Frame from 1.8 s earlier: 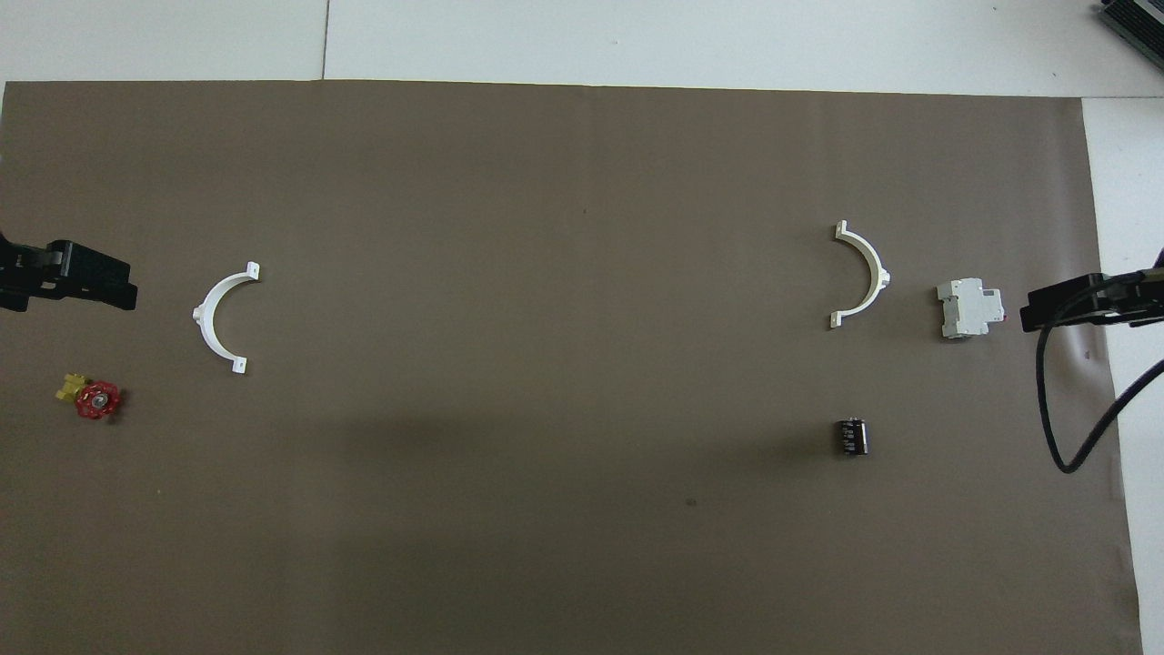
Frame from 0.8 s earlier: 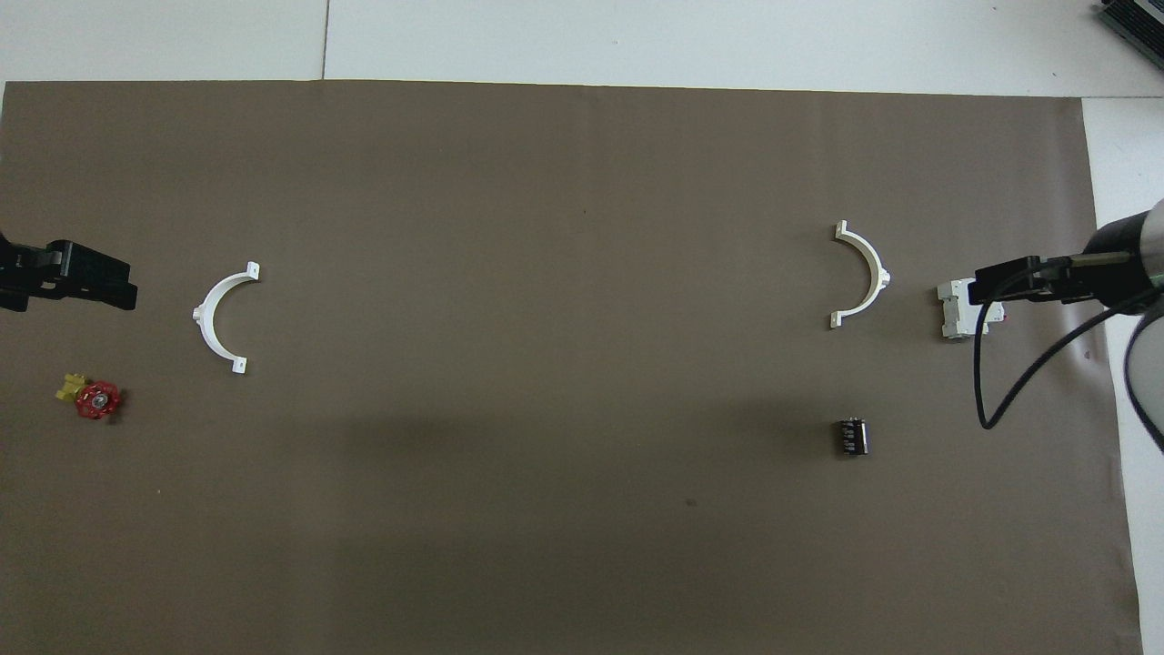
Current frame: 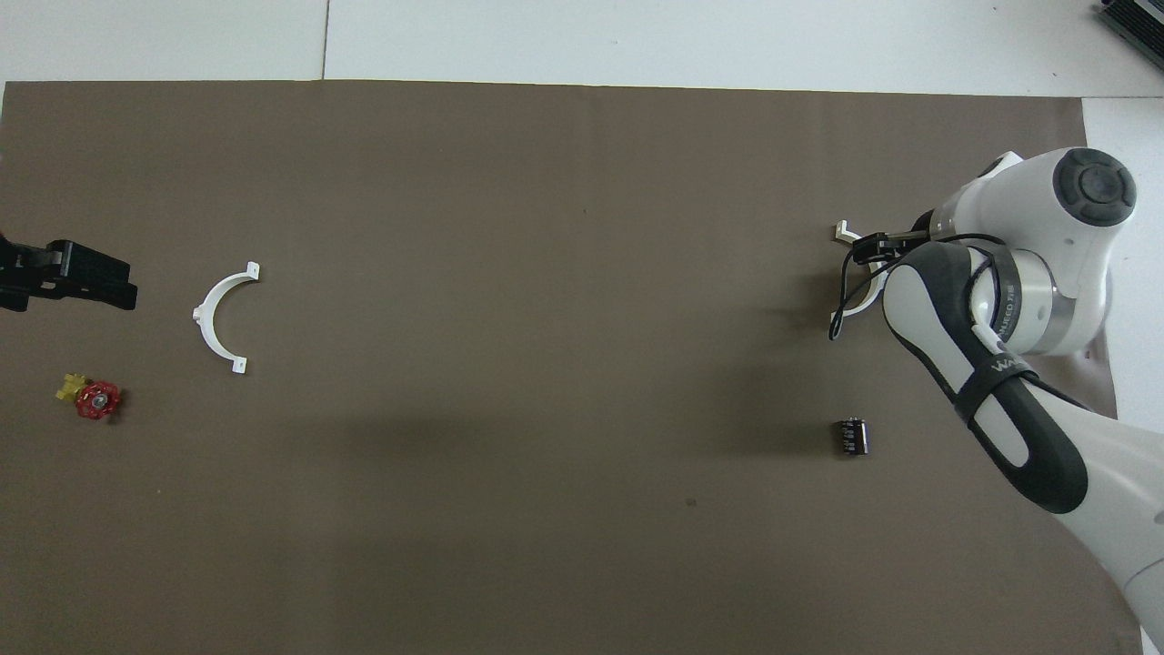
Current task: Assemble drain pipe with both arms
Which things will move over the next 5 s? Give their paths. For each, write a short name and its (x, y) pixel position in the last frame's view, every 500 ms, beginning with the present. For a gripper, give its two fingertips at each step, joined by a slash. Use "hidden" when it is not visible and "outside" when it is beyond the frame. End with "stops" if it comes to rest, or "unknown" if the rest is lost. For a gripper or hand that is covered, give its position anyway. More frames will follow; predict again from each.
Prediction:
white half-ring pipe clamp: (860, 275) (860, 275) (860, 280) (791, 246) (662, 281) (583, 313) (562, 330) stops
robot's right gripper: (915, 269)/(856, 271) (904, 280)/(857, 282) (884, 275)/(871, 275) (813, 251)/(798, 249) (662, 296)/(647, 293) (589, 330)/(575, 330) (588, 336)/(574, 335) (591, 337)/(578, 337) (594, 337)/(575, 336) (633, 318)/(564, 312) (878, 259)/(794, 249)

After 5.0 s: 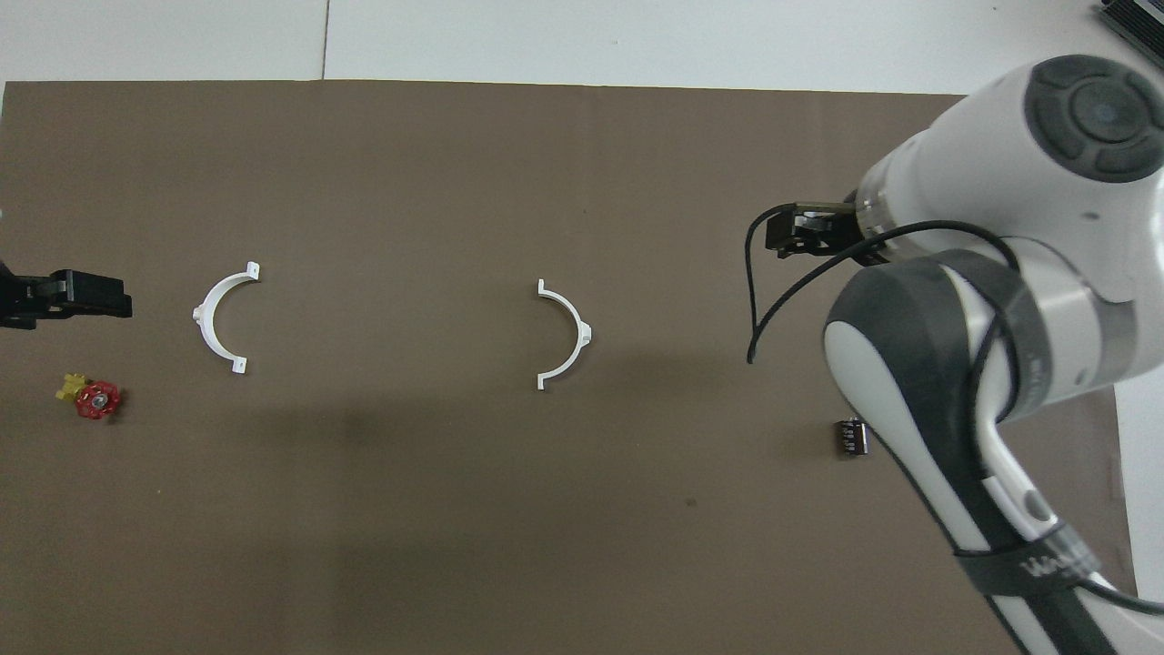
white half-ring pipe clamp: (226, 318) (226, 318) (226, 318) (226, 318) (226, 318) (226, 318) (226, 318) (240, 312) (286, 300) (417, 319) (464, 333)
robot's left gripper: (117, 304)/(25, 316) (181, 319)/(106, 344) (210, 341)/(149, 374) (245, 333)/(191, 369) (242, 331)/(188, 368) (242, 330)/(190, 365) (235, 335)/(201, 358) (223, 339)/(219, 341) (292, 318)/(288, 321) (421, 347)/(417, 350) (460, 359)/(457, 363)
robot's right gripper: (875, 259)/(790, 249) (1081, 286)/(987, 276) (1134, 310)/(1031, 301) (1106, 314)/(1004, 309) (1112, 314)/(1009, 308) (1115, 314)/(1012, 308) (1127, 313)/(1023, 309) stops

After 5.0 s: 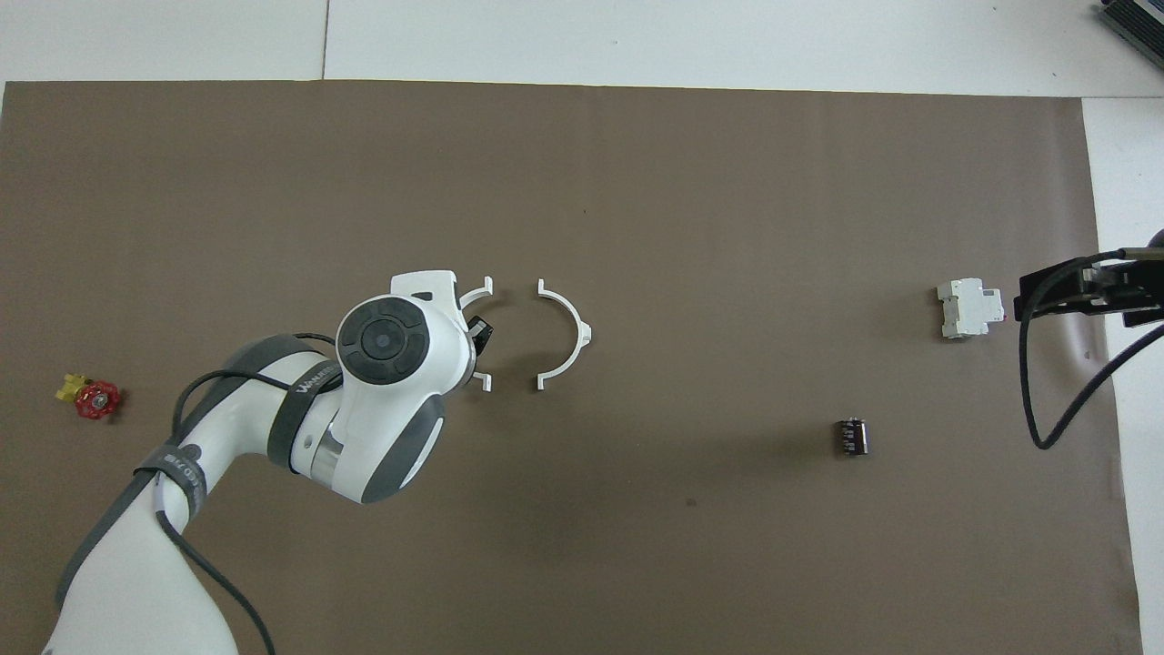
white half-ring pipe clamp: (464, 333) (495, 329) (493, 326) (495, 326) (500, 329) (502, 328) (502, 327) (507, 327) stops
robot's left gripper: (459, 359)/(456, 363) (495, 349)/(492, 353) (494, 349)/(491, 353) (498, 354)/(495, 358) (501, 356)/(499, 360) stops

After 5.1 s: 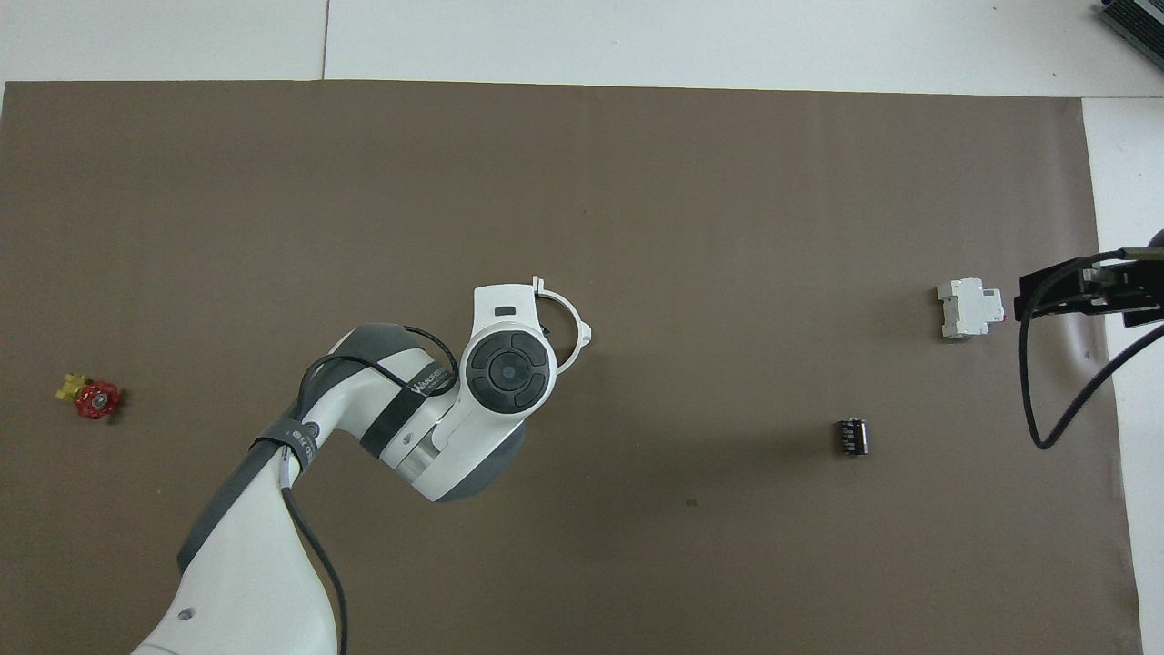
robot's left gripper: (509, 356)/(506, 360) (519, 345)/(493, 374) (527, 337)/(485, 384) (526, 337)/(483, 383) (508, 324)/(462, 371) (441, 300)/(386, 349) (354, 306)/(278, 340) (159, 336)/(58, 351) (87, 362)/outside (94, 359)/outside (76, 322)/outside

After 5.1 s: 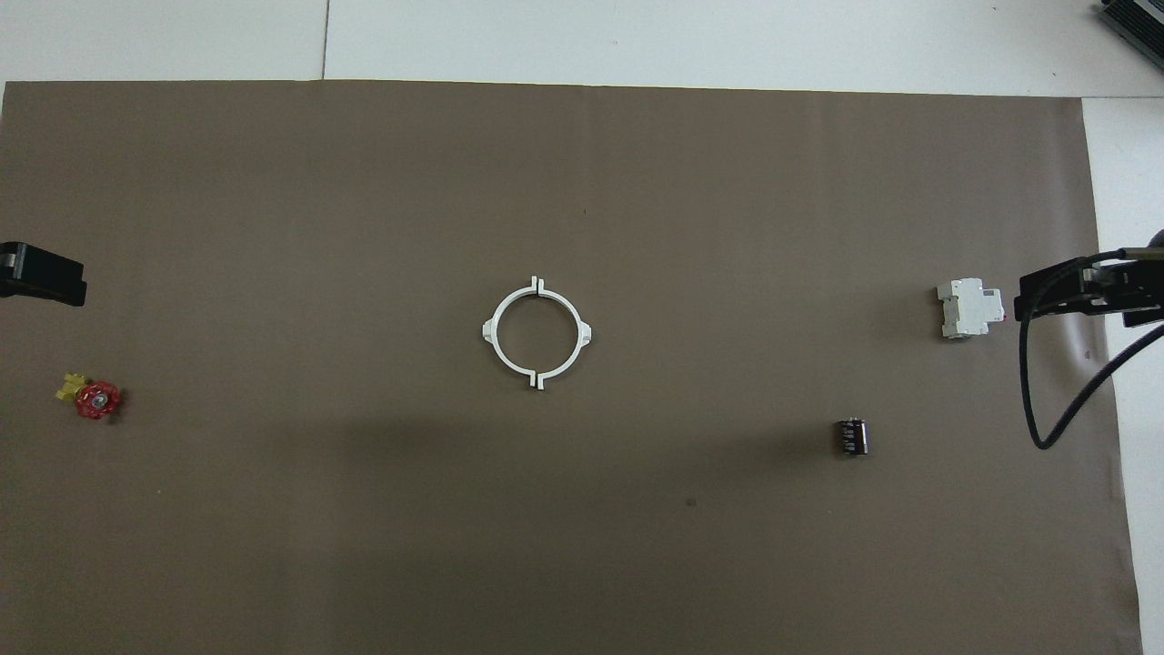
robot's left gripper: (67, 296)/outside (92, 268)/outside (107, 260)/(5, 259) (169, 274)/(73, 275) (186, 278)/(90, 278) stops

